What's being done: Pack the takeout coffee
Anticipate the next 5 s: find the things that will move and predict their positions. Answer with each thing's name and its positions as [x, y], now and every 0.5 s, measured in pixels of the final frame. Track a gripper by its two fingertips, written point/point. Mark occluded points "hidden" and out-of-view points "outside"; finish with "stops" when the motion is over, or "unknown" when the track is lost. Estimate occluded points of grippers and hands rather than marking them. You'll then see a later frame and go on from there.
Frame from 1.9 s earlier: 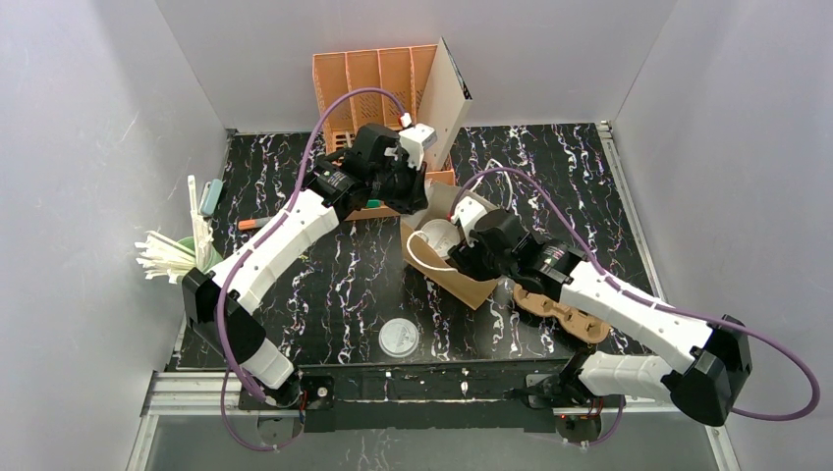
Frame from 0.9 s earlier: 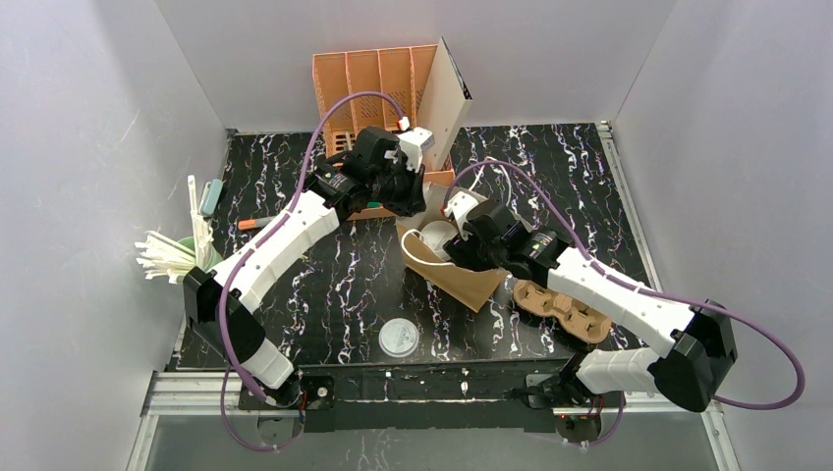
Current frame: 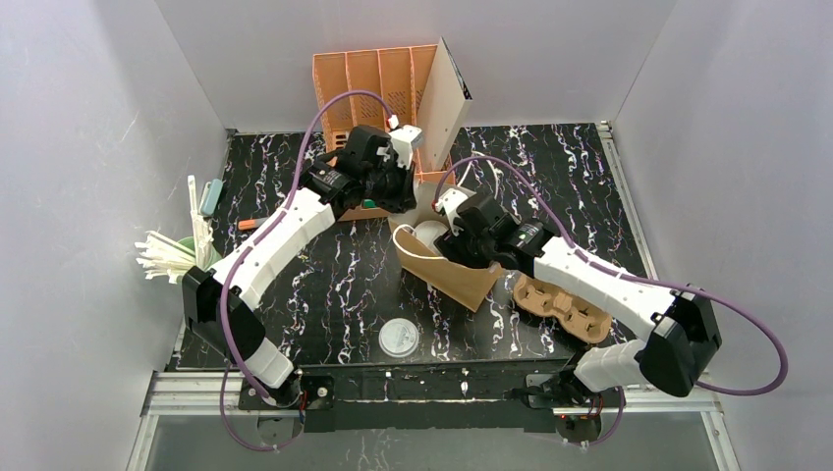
brown paper bag: [446, 246] [443, 245] [441, 245] [444, 239] [444, 237] [443, 233] [444, 232] [444, 233] [442, 232] [439, 228] [437, 225]
coffee cup with white lid: [431, 239] [428, 238] [426, 237] [424, 233] [426, 230] [425, 226] [426, 224] [427, 225] [422, 225] [417, 221] [416, 219]
left gripper: [405, 212]/[410, 208] [400, 210]/[406, 206] [398, 208]/[404, 204] [396, 203]/[401, 199] [398, 202]/[403, 198] [399, 202]/[404, 198] [400, 202]/[405, 198] [399, 202]/[404, 198] [395, 200]/[401, 196] [391, 197]/[397, 193] [388, 184]/[395, 178]
right gripper: [440, 256]/[459, 235] [436, 256]/[456, 235] [432, 255]/[453, 235] [432, 251]/[453, 232] [433, 251]/[454, 232] [434, 246]/[455, 228] [435, 240]/[457, 226] [436, 233]/[460, 226] [437, 228]/[462, 229] [442, 220]/[464, 214] [442, 202]/[463, 189]

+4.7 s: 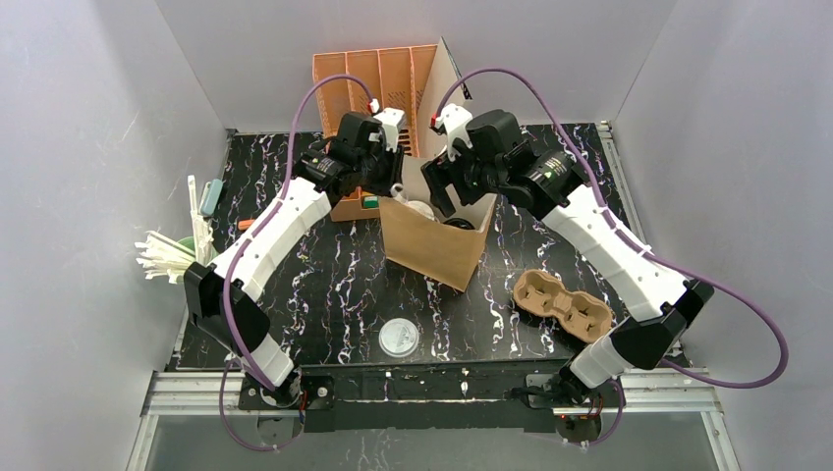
white wrapped straw: [197, 226] [197, 226] [197, 226] hidden hidden hidden [237, 74] [332, 118] [415, 168] [415, 199] [415, 199]
left gripper: [389, 195]/[396, 191] [387, 173]/[394, 167] [296, 169]/[311, 152] [173, 197]/[185, 195] [183, 198]/[194, 196] [177, 164]/[184, 161] [192, 87]/[194, 91] [291, 95]/[290, 101] [362, 114]/[372, 127] [318, 110]/[356, 141] [223, 184]/[246, 196]
right gripper: [445, 215]/[465, 200] [440, 190]/[462, 178] [445, 175]/[465, 168] [445, 185]/[465, 177] [444, 180]/[463, 172] [444, 180]/[463, 172] [444, 180]/[463, 172] [462, 171]/[481, 168] [477, 164]/[496, 164] [472, 165]/[493, 164] [463, 159]/[484, 158]

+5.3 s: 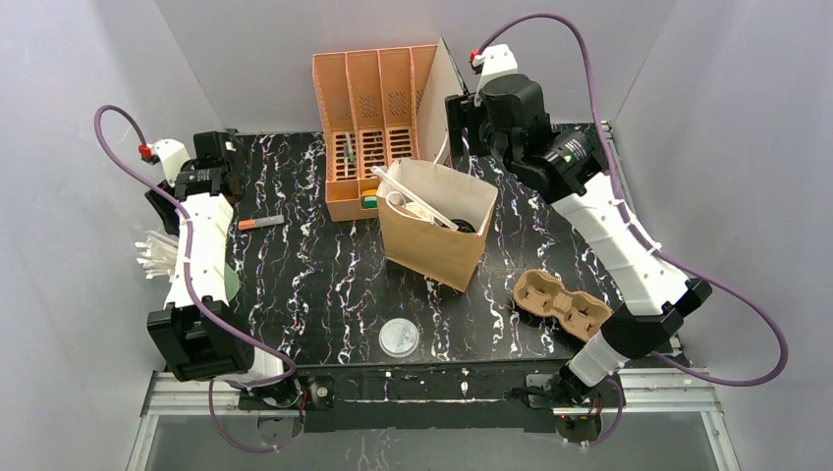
left gripper: [164, 229]/[178, 229] [168, 226]/[182, 225] [171, 218]/[184, 217] [169, 193]/[179, 192] [172, 210]/[182, 208] [171, 220]/[181, 219] [167, 221]/[177, 219] [164, 227]/[174, 226] [161, 209]/[166, 208] [123, 191]/[128, 190] [208, 112]/[207, 115]

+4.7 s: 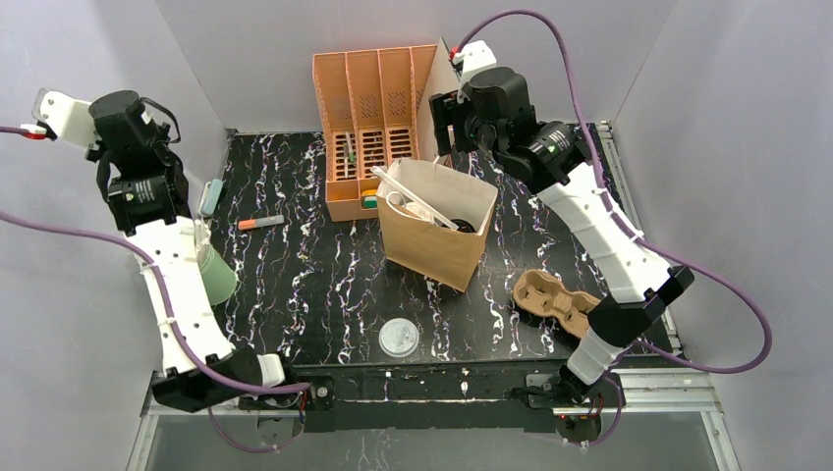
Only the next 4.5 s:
white wrapped straw: hidden [302, 102] [374, 123] [424, 181] [430, 195] stops
left gripper: [104, 186]/[109, 185] [262, 74]/[258, 79] [335, 86]/[331, 92] [407, 144]/[403, 150] [385, 114]/[415, 145] [288, 108]/[320, 153] [310, 203]/[324, 233] [306, 225]/[316, 256] [314, 230]/[322, 261] [319, 233]/[325, 264]
right gripper: [442, 155]/[463, 150] [457, 163]/[478, 160] [457, 172]/[478, 170] [465, 166]/[487, 166] [471, 176]/[494, 177] [550, 158]/[573, 174] [535, 230]/[553, 242] [526, 256]/[544, 263] [531, 254]/[548, 261] [534, 252]/[551, 260]

